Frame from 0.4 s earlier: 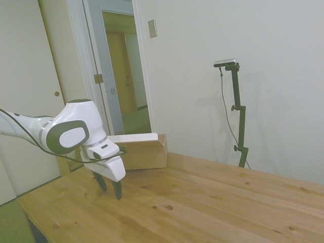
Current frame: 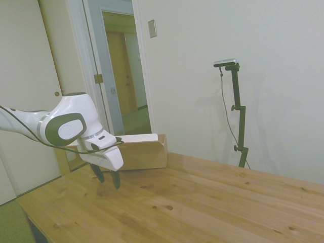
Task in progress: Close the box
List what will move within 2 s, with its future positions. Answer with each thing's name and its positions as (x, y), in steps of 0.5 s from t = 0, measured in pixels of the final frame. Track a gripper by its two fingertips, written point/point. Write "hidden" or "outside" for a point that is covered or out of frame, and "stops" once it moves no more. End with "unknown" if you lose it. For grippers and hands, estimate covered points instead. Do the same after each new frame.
brown cardboard box: (125, 152) (125, 152) (124, 145) (125, 144) (128, 149)
gripper: (118, 187)/(104, 181) (129, 163)/(114, 161) (139, 131)/(124, 132) (133, 118)/(119, 120) (127, 127)/(113, 126)

